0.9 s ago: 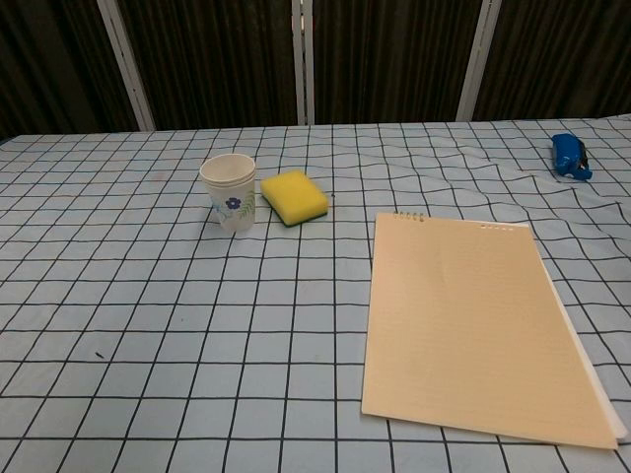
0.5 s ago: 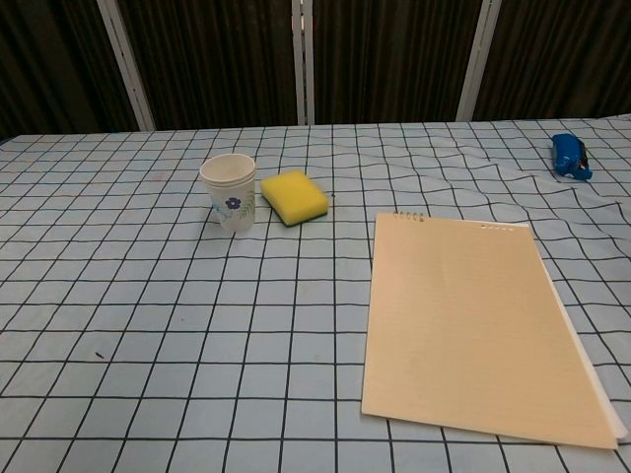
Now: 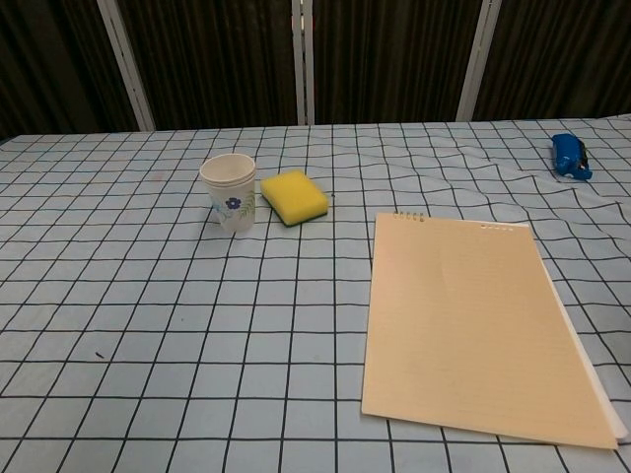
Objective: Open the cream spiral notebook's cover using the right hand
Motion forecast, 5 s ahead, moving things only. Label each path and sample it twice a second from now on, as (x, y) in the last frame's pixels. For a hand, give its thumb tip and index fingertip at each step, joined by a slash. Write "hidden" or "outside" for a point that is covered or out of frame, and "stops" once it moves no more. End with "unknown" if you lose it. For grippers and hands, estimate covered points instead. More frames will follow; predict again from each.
cream spiral notebook: (473, 327) (473, 327) (473, 327) (473, 327) (473, 327) (463, 315) (443, 293) (434, 281) (472, 314) (510, 336) (532, 340)
right robot hand: outside (629, 419)/(585, 298) (612, 454)/(525, 323) (614, 460)/(524, 331) (605, 454)/(523, 332) (592, 423)/(517, 328) (565, 377)/(501, 304) (540, 305)/(505, 281) (579, 269)/(560, 286) outside outside

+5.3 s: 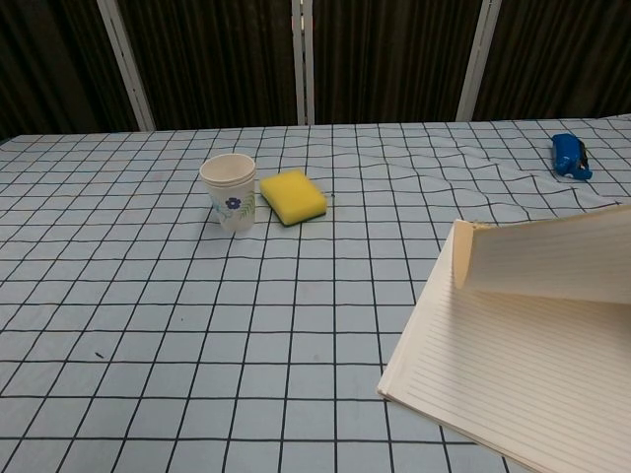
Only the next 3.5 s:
cream spiral notebook: (539, 338) (549, 303) (555, 283) (556, 276) (555, 285) (554, 294) stops

